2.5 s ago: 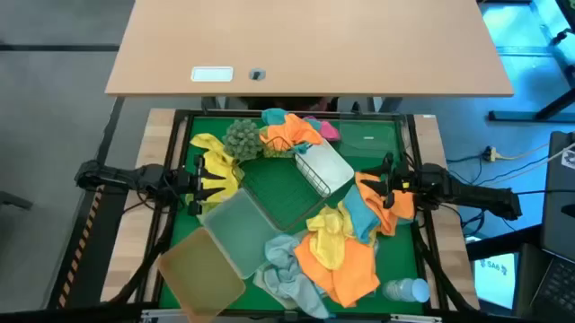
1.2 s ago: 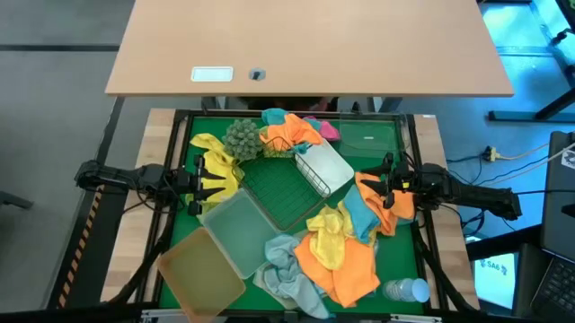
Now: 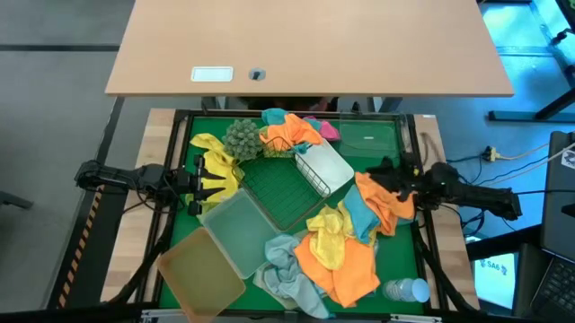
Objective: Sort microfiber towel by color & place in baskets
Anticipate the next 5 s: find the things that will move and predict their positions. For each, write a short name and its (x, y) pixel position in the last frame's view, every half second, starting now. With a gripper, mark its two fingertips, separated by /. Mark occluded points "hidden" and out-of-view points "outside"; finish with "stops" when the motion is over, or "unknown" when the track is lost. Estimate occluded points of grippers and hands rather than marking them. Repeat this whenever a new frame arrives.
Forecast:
orange microfiber towel: (386, 201) (386, 201) (386, 201) (386, 201) (386, 201) (386, 201) (386, 193) (382, 153) (379, 112) (362, 112) (361, 123)
robot's right gripper: (370, 175)/(366, 169) (374, 169)/(372, 162) (367, 187)/(370, 179) (370, 193)/(373, 184) (370, 192)/(372, 183) (368, 195)/(370, 186) (367, 186)/(367, 186) (369, 127)/(369, 126) (393, 90)/(393, 90) (379, 81)/(379, 81) (381, 99)/(381, 99)

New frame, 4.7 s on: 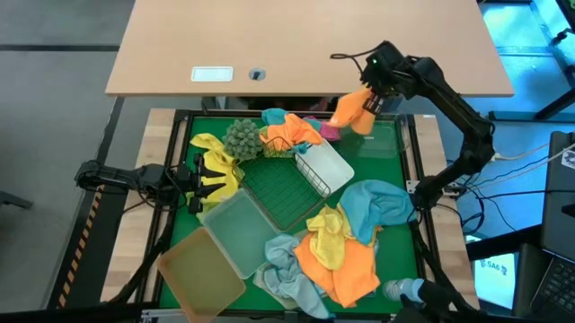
orange microfiber towel: (354, 111) (362, 128) (365, 135) stops
robot's right gripper: (377, 88)/(377, 88) (382, 114)/(382, 114) (378, 147)/(378, 147) (378, 128)/(378, 127) (377, 132)/(381, 122) (379, 113)/(385, 100) (330, 111)/(336, 100) (313, 135)/(318, 124) (309, 142)/(312, 131) (309, 141)/(312, 130) (310, 133)/(310, 132)

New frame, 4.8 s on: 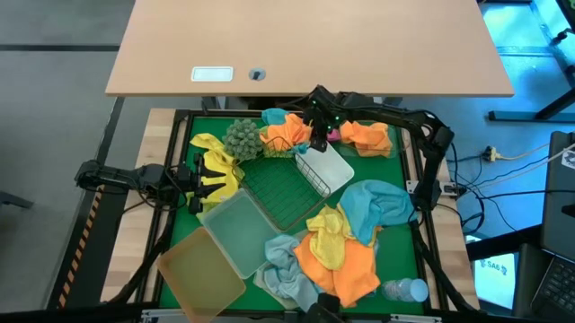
orange microfiber towel: (290, 133) (293, 125) (308, 118) (347, 112) (374, 113) (371, 121) (367, 130) stops
robot's left gripper: (225, 176)/(225, 184) (225, 176)/(225, 184) (225, 175)/(225, 184) (225, 175)/(225, 184) (225, 174)/(225, 182) (225, 174)/(225, 182) (225, 174)/(225, 182) (225, 174)/(225, 182) (225, 174)/(225, 182) (225, 174)/(225, 182) (220, 162)/(221, 170)
robot's right gripper: (310, 139)/(312, 133) (314, 117)/(314, 117) (341, 90)/(341, 90) (387, 74)/(387, 74) (418, 65)/(418, 65) (393, 73)/(393, 73) (373, 110)/(373, 110) (370, 123)/(370, 123) (370, 122)/(370, 122) (369, 124)/(371, 120) (371, 131)/(378, 121)

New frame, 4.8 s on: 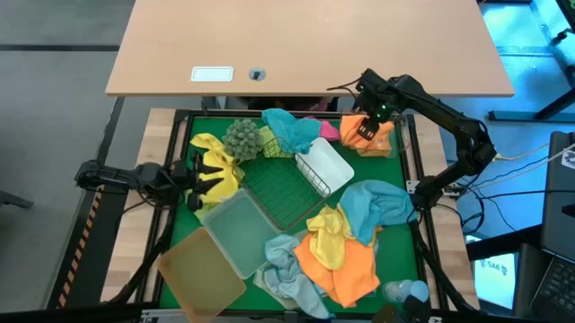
robot's left gripper: (223, 170)/(223, 178) (215, 154)/(216, 162) (213, 154)/(215, 161) (210, 179)/(212, 185) (205, 191)/(209, 195) (202, 202)/(208, 204) (202, 200)/(209, 200) (205, 193)/(212, 193) (208, 193)/(208, 193) (217, 188)/(217, 188) (219, 177)/(219, 177)
robot's right gripper: (368, 127)/(374, 119) (372, 131)/(379, 121) (355, 123)/(360, 114) (326, 157)/(327, 144) (320, 177)/(319, 162) (314, 180)/(313, 165) stops

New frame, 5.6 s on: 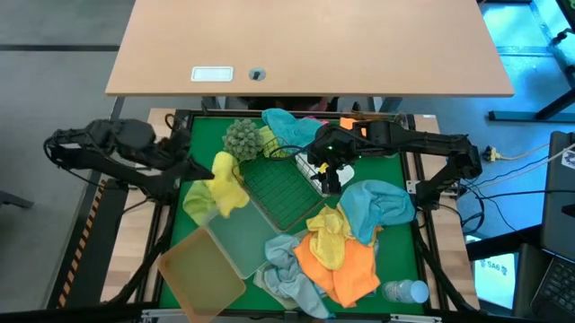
yellow microfiber towel: (226, 185) (216, 201) (233, 223) (246, 231) stops
robot's left gripper: (213, 176)/(213, 176) (196, 175)/(196, 175) (222, 207)/(222, 207) (230, 212)/(230, 212) (242, 222)/(242, 222) (243, 224)/(244, 230) (239, 221)/(239, 230) (216, 186)/(218, 194) (204, 174)/(208, 181) (203, 174)/(206, 181) (207, 181)/(210, 188)

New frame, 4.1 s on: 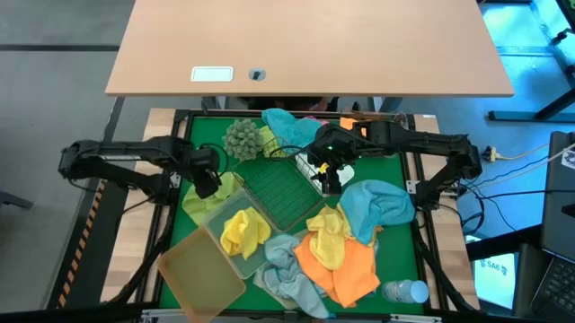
light green microfiber towel: (210, 196) (210, 196) (210, 196) (210, 196) (210, 193) (212, 189) (204, 216) (198, 254) (202, 275) (209, 278) (211, 279)
robot's left gripper: (203, 173)/(207, 179) (203, 175)/(206, 182) (208, 181)/(211, 187) (211, 188)/(211, 188) (212, 176)/(212, 176) (204, 167)/(204, 167) (189, 206)/(189, 206) (190, 250)/(190, 250) (196, 275)/(196, 275) (205, 275)/(205, 275) (208, 267)/(208, 272)
robot's right gripper: (311, 178)/(311, 164) (311, 178)/(311, 164) (311, 178)/(311, 164) (311, 178)/(311, 164) (311, 178)/(311, 164) (311, 178)/(310, 164) (311, 178)/(310, 164) (311, 178)/(310, 164) (311, 178)/(310, 164) (311, 178)/(310, 164) (307, 195)/(305, 181)

